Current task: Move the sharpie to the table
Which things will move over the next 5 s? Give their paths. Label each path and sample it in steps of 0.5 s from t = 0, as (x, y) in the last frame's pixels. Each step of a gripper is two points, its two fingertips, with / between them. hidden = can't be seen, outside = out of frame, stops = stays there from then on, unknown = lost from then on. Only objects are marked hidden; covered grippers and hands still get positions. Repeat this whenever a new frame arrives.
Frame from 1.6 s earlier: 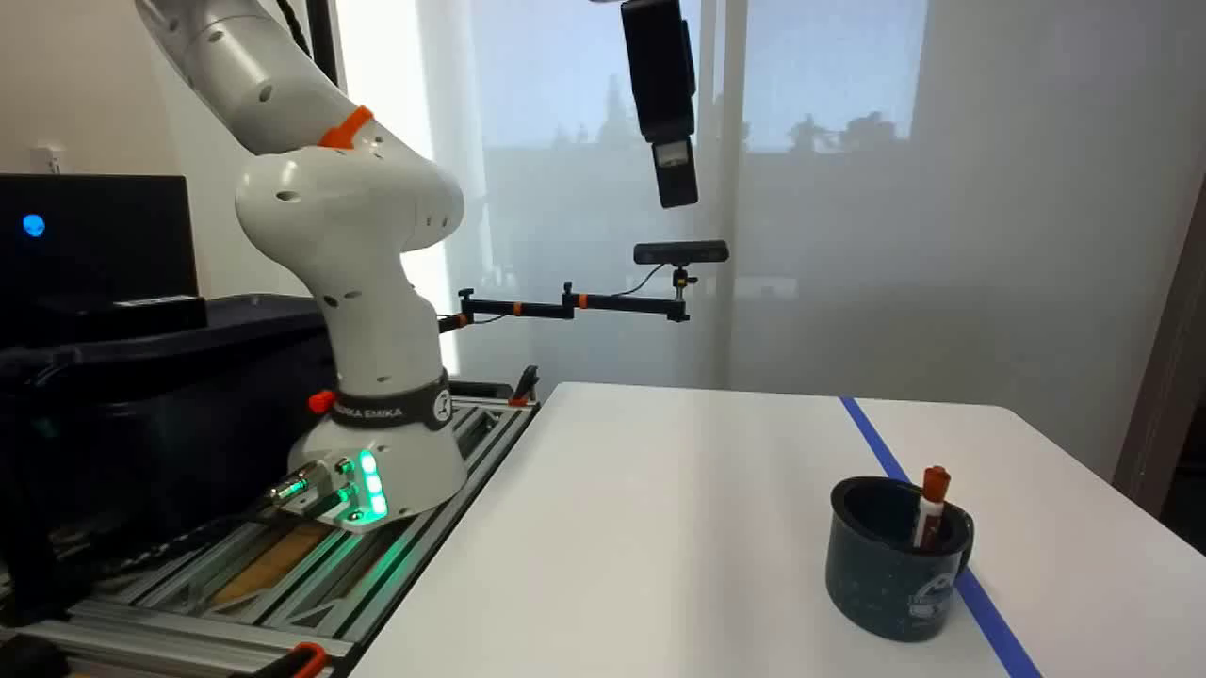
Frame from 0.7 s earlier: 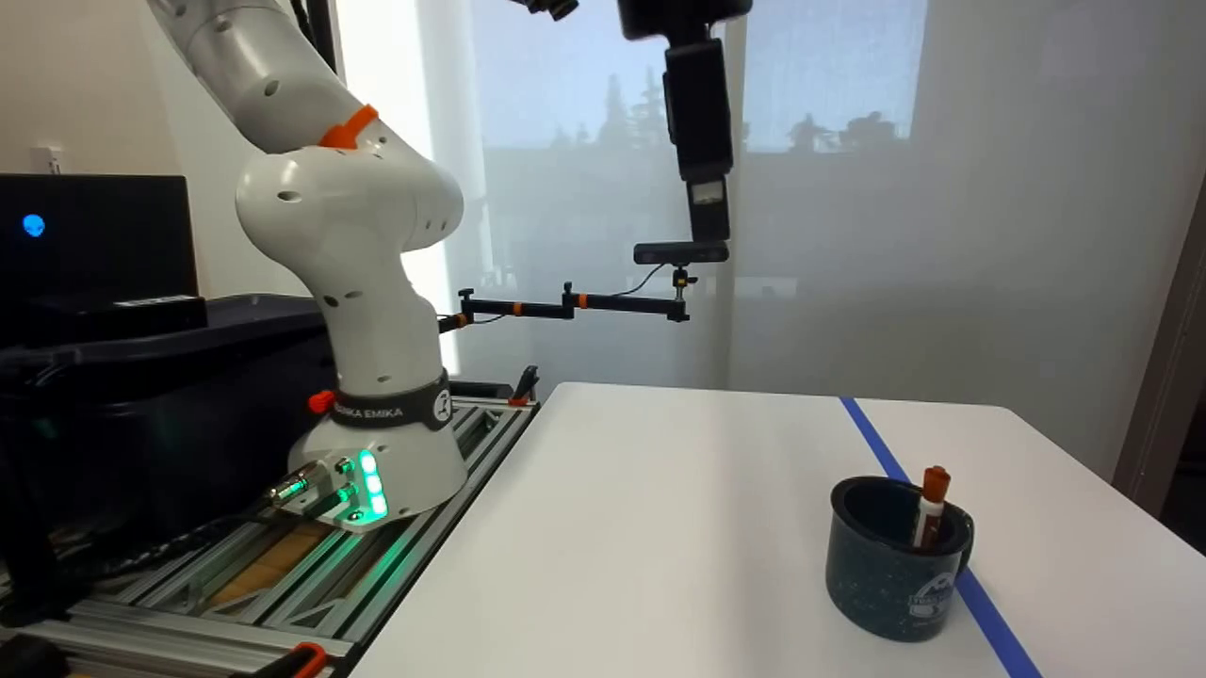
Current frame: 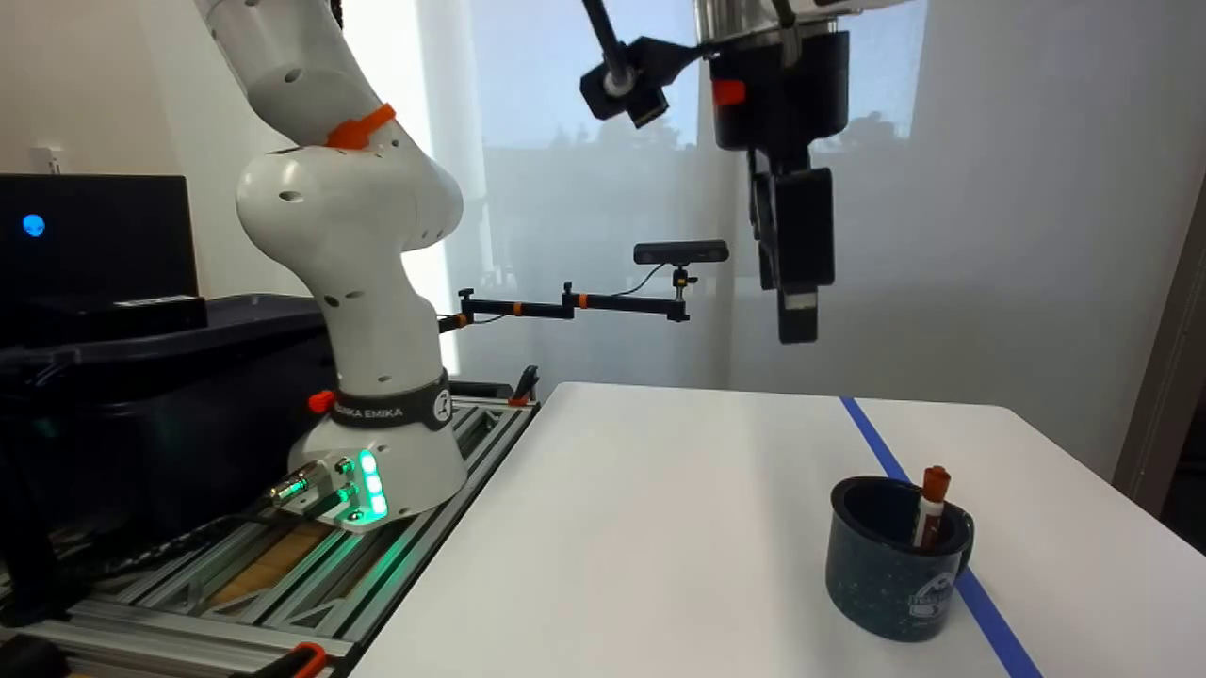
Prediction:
red-capped marker: (923, 533) (923, 533) (923, 533) (923, 533) (923, 533) (923, 533) (923, 533) (923, 533) (924, 533) (926, 534) (917, 495)
gripper: (797, 343)/(774, 293) (853, 404)/(820, 349) (912, 448)/(867, 389) (946, 460)/(895, 401) (954, 476)/(903, 416) (955, 502)/(904, 438) (962, 505)/(921, 456) (962, 513)/(919, 460) (955, 515)/(930, 484) (954, 512)/(942, 497) (961, 493)/(949, 479)

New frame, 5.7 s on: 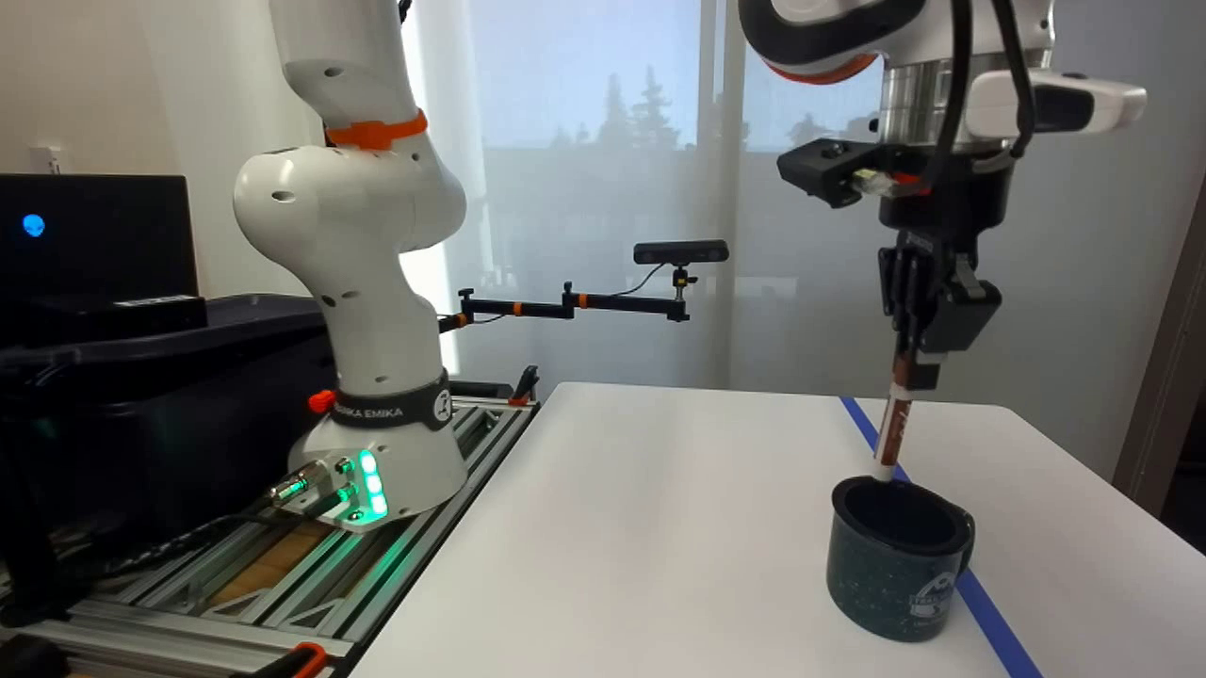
red-capped marker: (897, 414) (832, 384) (773, 377) (758, 408) (751, 442) (753, 468) stops
gripper: (917, 388)/(907, 377) (843, 337)/(835, 329) (787, 348)/(780, 341) (766, 385)/(758, 378) (764, 418)/(755, 410) (765, 446)/(755, 438) (771, 447)/(759, 439) (785, 453)/(744, 425) (780, 410)/(733, 376) (784, 334)/(762, 306) (759, 324)/(765, 305)

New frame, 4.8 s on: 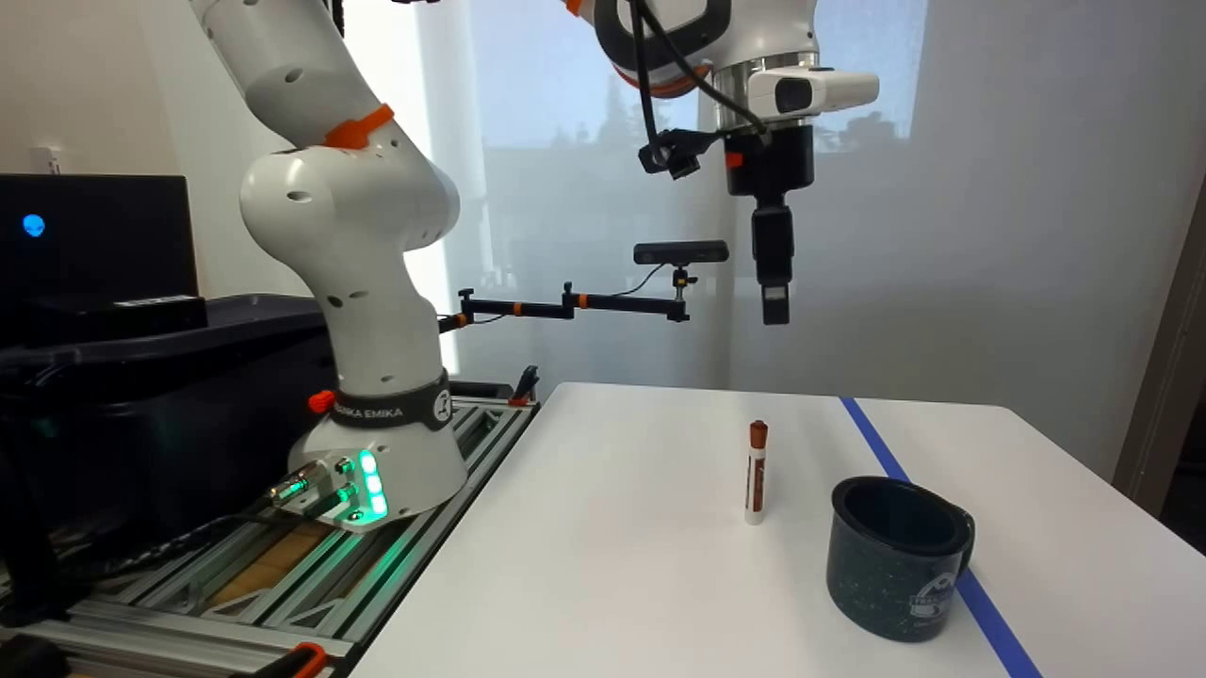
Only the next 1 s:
gripper: (777, 323)/(775, 299) (742, 326)/(753, 309) (742, 326)/(753, 309)

